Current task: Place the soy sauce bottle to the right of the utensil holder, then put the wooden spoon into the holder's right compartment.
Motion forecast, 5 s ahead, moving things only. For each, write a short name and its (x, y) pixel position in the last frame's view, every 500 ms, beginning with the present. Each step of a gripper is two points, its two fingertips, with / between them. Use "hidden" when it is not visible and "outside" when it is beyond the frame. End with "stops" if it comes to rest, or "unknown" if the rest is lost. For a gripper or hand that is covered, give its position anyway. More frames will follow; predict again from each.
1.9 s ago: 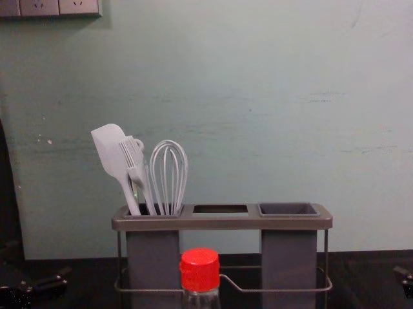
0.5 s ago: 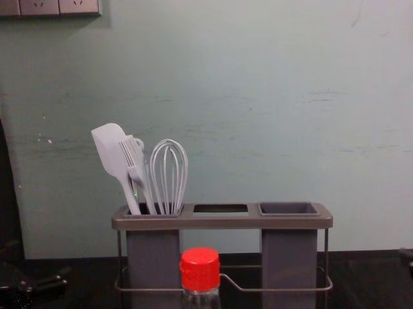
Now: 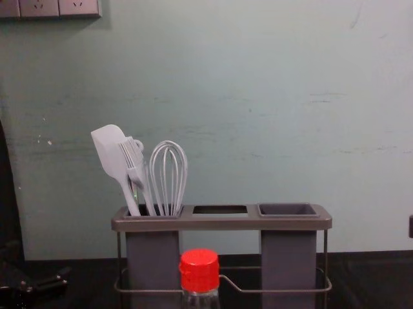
soy sauce bottle with red cap: (200, 293) (200, 293) (200, 293) (200, 293) (200, 293) (200, 293) (200, 293) (200, 293) (200, 291) (238, 274) (330, 235)
right gripper: (412, 227)/(412, 203) (320, 259)/(354, 229) (255, 284)/(293, 247) (203, 298)/(247, 256) (179, 297)/(226, 250) (170, 296)/(216, 248) (166, 292)/(209, 248) (164, 288)/(203, 247) (172, 277)/(200, 248) (216, 243)/(236, 223) (315, 174)/(333, 159)

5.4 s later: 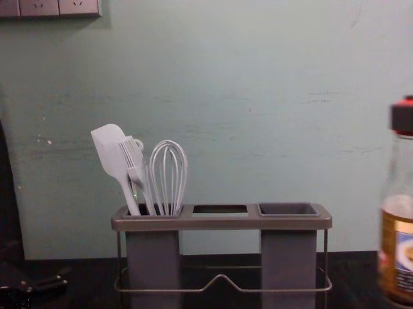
soy sauce bottle with red cap: (404, 203) (405, 227) (372, 233) (357, 245) (355, 254) (359, 259) stops
right gripper: (394, 118)/(410, 108) (402, 152)/(412, 143) (362, 170)/(377, 161) (344, 185)/(359, 177) (340, 197)/(356, 188) (344, 205)/(359, 195) (346, 208)/(361, 198) (341, 211)/(367, 196) (337, 212)/(371, 194) (339, 196)/(373, 175) (344, 155)/(380, 130)

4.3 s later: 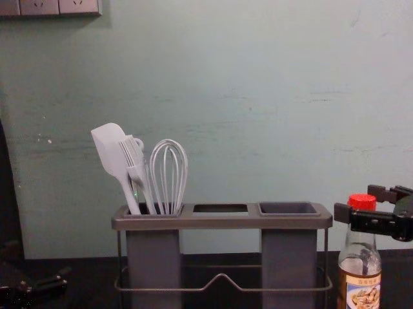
right gripper: (337, 212)/(371, 193) (342, 171)/(377, 148) (310, 192)/(347, 161) (242, 290)/(279, 258) (248, 308)/(281, 308) outside outside outside outside outside outside

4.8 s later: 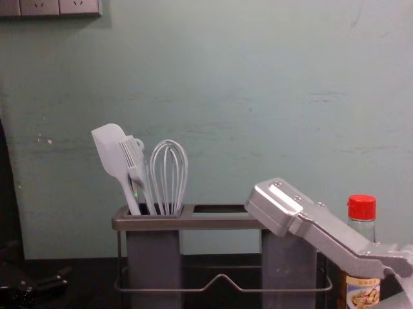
wooden spoon: hidden hidden hidden (248, 303) (295, 240) (299, 130) (273, 110) (264, 121) (270, 147) (279, 165) (286, 184)
right gripper: outside outside outside (216, 308)/(258, 297) (217, 198)/(268, 174) (231, 68)/(281, 53) (217, 57)/(262, 43) (213, 71)/(256, 57) (223, 97)/(265, 82) (242, 114)/(286, 99) (257, 131)/(302, 116)

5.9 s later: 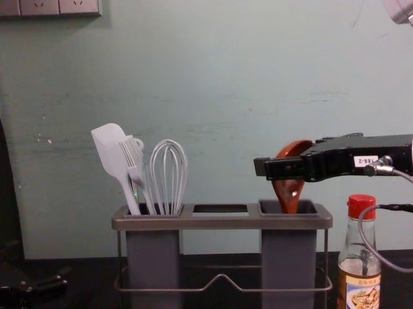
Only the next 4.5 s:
wooden spoon: (290, 216) (303, 219) (310, 220) stops
right gripper: (257, 167)/(301, 150) (263, 152)/(309, 134) (295, 123)/(347, 103) (356, 136)/(399, 114) (402, 199)/(412, 179) outside outside (408, 283)/(412, 257) stops

